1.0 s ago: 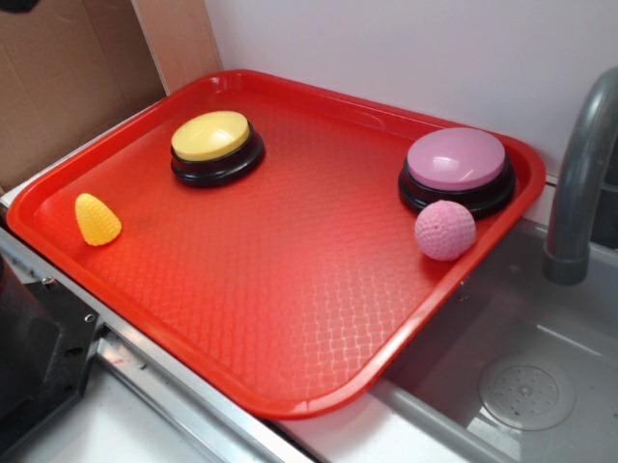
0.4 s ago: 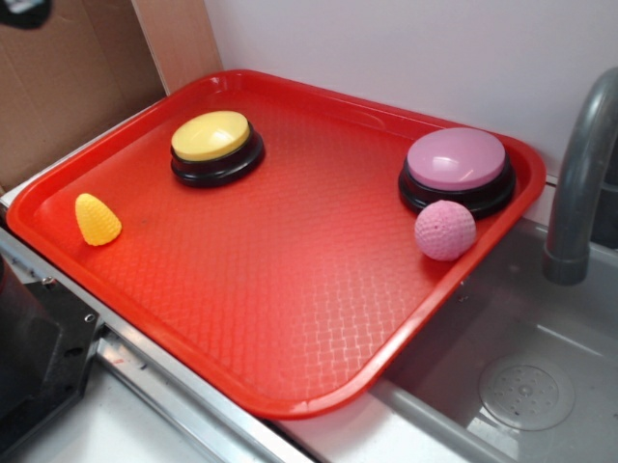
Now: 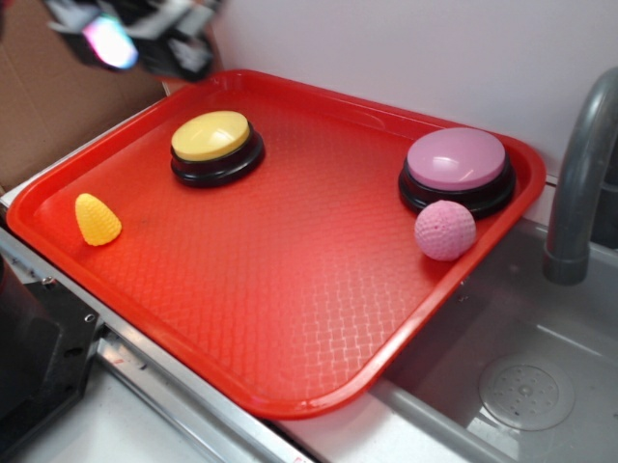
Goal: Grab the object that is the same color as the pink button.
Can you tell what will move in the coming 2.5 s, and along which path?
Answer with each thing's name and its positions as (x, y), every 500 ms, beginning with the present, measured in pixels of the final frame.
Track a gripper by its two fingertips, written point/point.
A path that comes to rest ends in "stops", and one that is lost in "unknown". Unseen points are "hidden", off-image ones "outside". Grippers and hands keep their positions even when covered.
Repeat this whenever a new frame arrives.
pink dimpled ball: (445, 231) (445, 231) (446, 230) (448, 227) (388, 193) (251, 109)
robot's right gripper: (139, 69)/(200, 73) (318, 174)/(396, 167) (421, 223)/(506, 218) (441, 230)/(501, 233) (397, 194)/(446, 202) (229, 94)/(271, 98)

